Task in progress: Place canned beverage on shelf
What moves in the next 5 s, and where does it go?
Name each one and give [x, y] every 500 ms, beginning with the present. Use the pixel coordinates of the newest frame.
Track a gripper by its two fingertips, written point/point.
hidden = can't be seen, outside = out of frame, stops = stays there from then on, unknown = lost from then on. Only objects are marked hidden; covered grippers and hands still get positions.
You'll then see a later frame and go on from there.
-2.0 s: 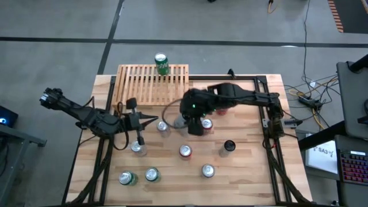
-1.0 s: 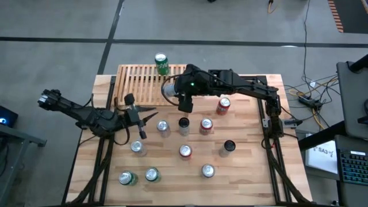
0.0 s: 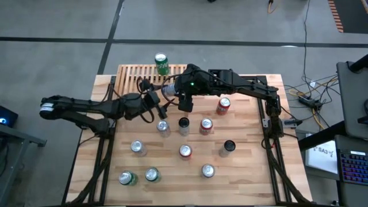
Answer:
silver can with black lid: [172, 90] [172, 91] [172, 91] [169, 91] [152, 88] [134, 85] [128, 86] [120, 83] [119, 83] stops
robot's left gripper: [168, 86]/[174, 98] [171, 85]/[178, 97] [172, 86]/[177, 95] [169, 87]/[174, 96] [148, 83]/[154, 91] [132, 83]/[139, 90] [126, 84]/[133, 90] [119, 82]/[127, 88] [115, 83]/[123, 86] stops
robot's right gripper: [176, 94]/[178, 84] [175, 94]/[178, 84] [175, 94]/[178, 84] [172, 93]/[177, 81] [173, 90]/[177, 77] [170, 90]/[174, 78] stops

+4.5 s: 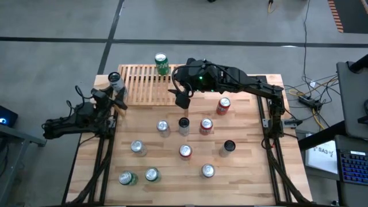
robot's left gripper: [115, 83]/[123, 87] [115, 84]/[123, 87] [113, 83]/[121, 86] [113, 83]/[122, 86] [113, 84]/[122, 86] [111, 83]/[122, 86] [111, 81]/[122, 85] [107, 77]/[118, 82] [107, 74]/[119, 80] [104, 69]/[116, 75] [114, 69]/[122, 74]

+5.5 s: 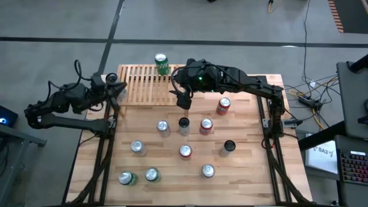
robot's left gripper: [128, 84]/[128, 84] [127, 97]/[127, 97] [117, 93]/[117, 93] [115, 89]/[115, 89] [115, 88]/[115, 88] [115, 87]/[115, 87] [117, 95]/[117, 95] [116, 89]/[116, 89] [116, 89]/[116, 89] [118, 93]/[118, 93] [117, 88]/[117, 88]

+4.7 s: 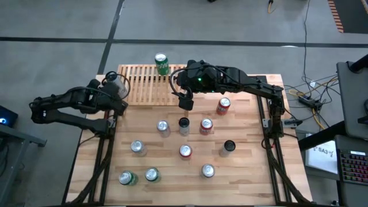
robot's left gripper: [118, 90]/[118, 90] [117, 88]/[117, 88] [117, 87]/[117, 87] [118, 88]/[118, 88] [120, 101]/[120, 101] [128, 106]/[128, 106] [120, 97]/[120, 97] [119, 94]/[119, 94] [118, 90]/[118, 90] [115, 86]/[115, 86] [114, 85]/[114, 85]
robot's right gripper: [173, 93]/[176, 80] [174, 93]/[176, 80] [174, 93]/[176, 80] [174, 93]/[176, 80] [178, 106]/[177, 93] [184, 110]/[182, 98] [178, 113]/[177, 101] [180, 107]/[180, 95] stops

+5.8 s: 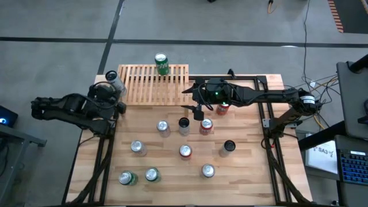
robot's left gripper: [121, 91]/[121, 91] [117, 87]/[117, 87] [118, 87]/[118, 87] [125, 98]/[125, 98] [121, 94]/[121, 94] [116, 86]/[116, 86] [114, 85]/[114, 85] [114, 84]/[114, 84] [116, 84]/[116, 84] [115, 87]/[115, 87] [113, 83]/[113, 83]

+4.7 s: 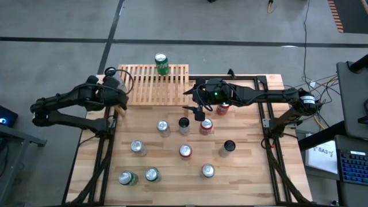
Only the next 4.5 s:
robot's left gripper: [114, 84]/[114, 84] [115, 83]/[115, 83] [114, 82]/[114, 82] [115, 83]/[115, 83] [130, 91]/[130, 91] [145, 110]/[145, 110] [149, 118]/[149, 118] stops
robot's right gripper: [182, 107]/[183, 95] [183, 107]/[183, 95] [183, 107]/[183, 96] [183, 107]/[183, 96] [183, 115]/[184, 104] [190, 131]/[191, 120] [203, 125]/[209, 116] stops

